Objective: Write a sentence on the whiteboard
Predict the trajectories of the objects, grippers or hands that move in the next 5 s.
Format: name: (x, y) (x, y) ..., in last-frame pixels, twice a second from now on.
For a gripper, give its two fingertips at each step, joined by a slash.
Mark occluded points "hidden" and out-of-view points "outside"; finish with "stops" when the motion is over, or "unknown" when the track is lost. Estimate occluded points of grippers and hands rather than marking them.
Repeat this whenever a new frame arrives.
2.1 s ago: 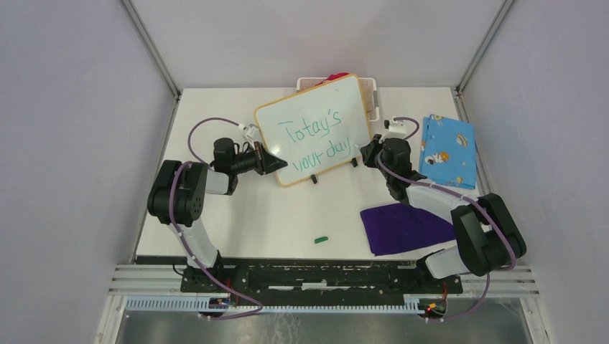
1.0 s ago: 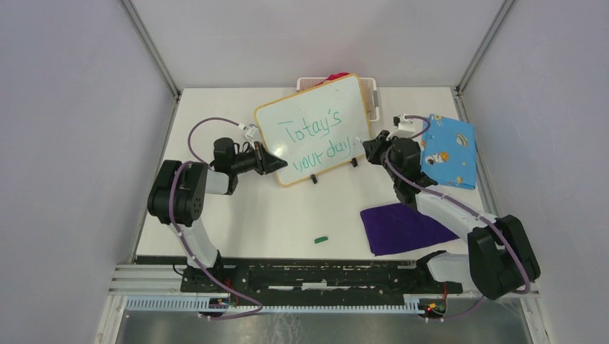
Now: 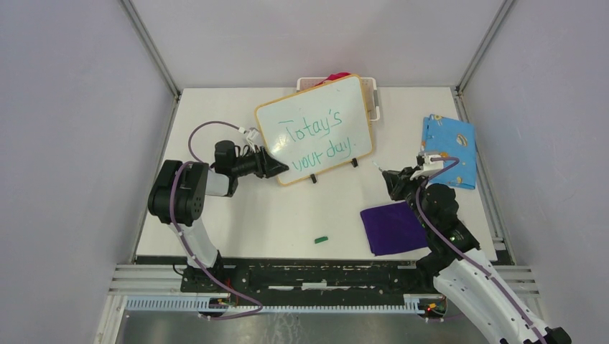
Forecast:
white marker pen: (393, 181) (393, 181) (385, 181) (390, 188) (395, 191) stops
robot's left gripper: (283, 166)/(288, 168) (273, 167)/(286, 169) (218, 154)/(241, 145) (258, 179)/(282, 183) (282, 206)/(304, 220) (291, 216)/(308, 231) (301, 226)/(313, 238) (315, 233)/(324, 243) (317, 238)/(323, 244) (319, 234)/(320, 235) (312, 223)/(313, 224)
robot's right gripper: (384, 171)/(387, 171) (384, 174)/(387, 173) (378, 177)/(380, 176) (383, 180)/(386, 180) (388, 184)/(390, 183) stops

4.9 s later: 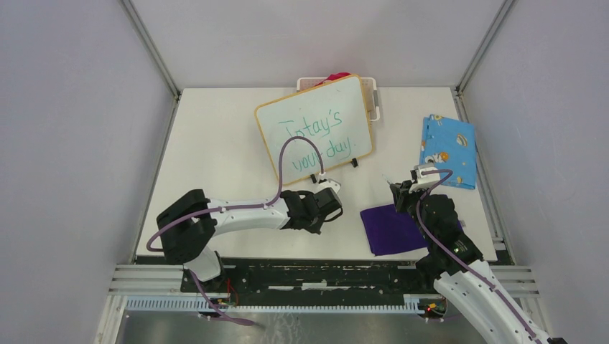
white marker pen: (399, 193) (399, 193) (400, 194) (402, 193) (402, 194) (389, 200) (383, 202) (383, 201) (385, 201) (386, 201) (390, 200)
robot's left gripper: (313, 223)/(314, 224) (311, 227)/(312, 227) (306, 230)/(307, 231) (304, 228)/(304, 234) (300, 190)/(311, 216) (288, 207)/(309, 206) (304, 226)/(311, 221) (298, 236)/(298, 236) (296, 228)/(296, 228) (290, 223)/(301, 219) (298, 216)/(312, 214)
robot's right gripper: (391, 184)/(394, 184) (391, 185)/(394, 184) (393, 185)/(395, 184) (396, 184)/(398, 183) (397, 185)/(400, 184) (376, 194)/(378, 193) (372, 196)/(374, 196) (373, 195)/(375, 194) (375, 195)/(377, 194) (378, 196)/(380, 195) (381, 193)/(383, 192)

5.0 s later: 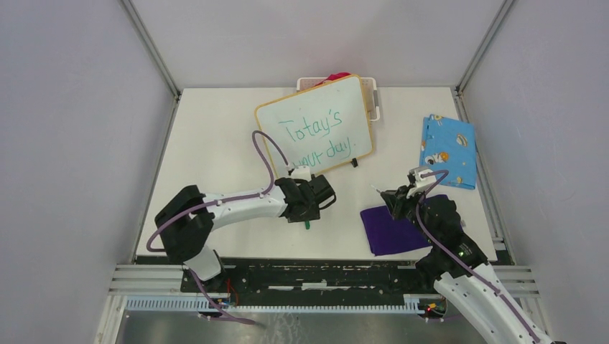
green marker cap: (307, 223) (305, 223) (306, 223) (304, 223) (299, 155) (286, 116) (273, 114) (270, 116) stops
white marker pen: (390, 200) (392, 201) (393, 201) (394, 200) (386, 168) (359, 148) (324, 155) (314, 153) (311, 150) (306, 149) (304, 149)
robot's left gripper: (298, 217)/(312, 215) (298, 221)/(307, 221) (302, 222)/(308, 221) (302, 223)/(305, 222) (302, 165)/(304, 164) (289, 110)/(290, 108) (272, 110)/(273, 109) (268, 113)/(269, 112) (271, 114)/(271, 113) stops
robot's right gripper: (382, 192)/(384, 192) (384, 193)/(386, 192) (384, 193)/(387, 192) (385, 193)/(387, 192) (382, 170)/(384, 169) (365, 136)/(367, 134) (321, 155)/(324, 152) (310, 153)/(312, 150) (308, 148)/(310, 145) stops

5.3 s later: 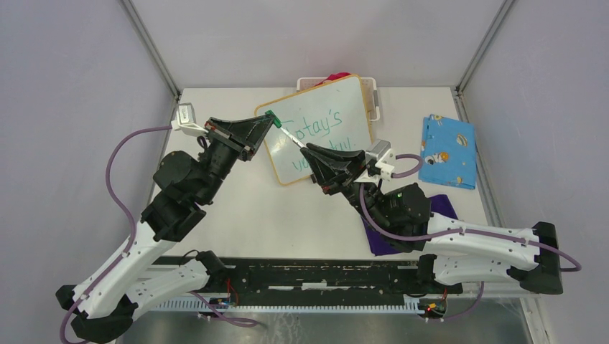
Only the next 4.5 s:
green marker cap: (273, 119) (276, 119) (280, 118) (283, 112) (288, 112) (295, 128) (298, 173) (301, 217) (306, 223) (306, 222)
white marker pen: (304, 148) (301, 147) (301, 143) (303, 138) (307, 136) (314, 150) (317, 185) (319, 221) (323, 226) (324, 226)
robot's left gripper: (273, 116)/(273, 115) (276, 118)/(276, 117) (281, 117)/(281, 116) (287, 114)/(287, 113) (304, 127)/(304, 126) (286, 167)/(293, 161) (247, 175)/(264, 171) (248, 184)/(268, 180) (246, 185)/(265, 182) (241, 187)/(262, 182)
robot's right gripper: (303, 146)/(305, 144) (299, 143)/(302, 141) (298, 136)/(301, 134) (300, 133)/(303, 131) (301, 128)/(304, 126) (316, 144)/(319, 142) (320, 207)/(322, 204) (316, 221)/(317, 219) (322, 219)/(325, 217) (334, 213)/(348, 207)

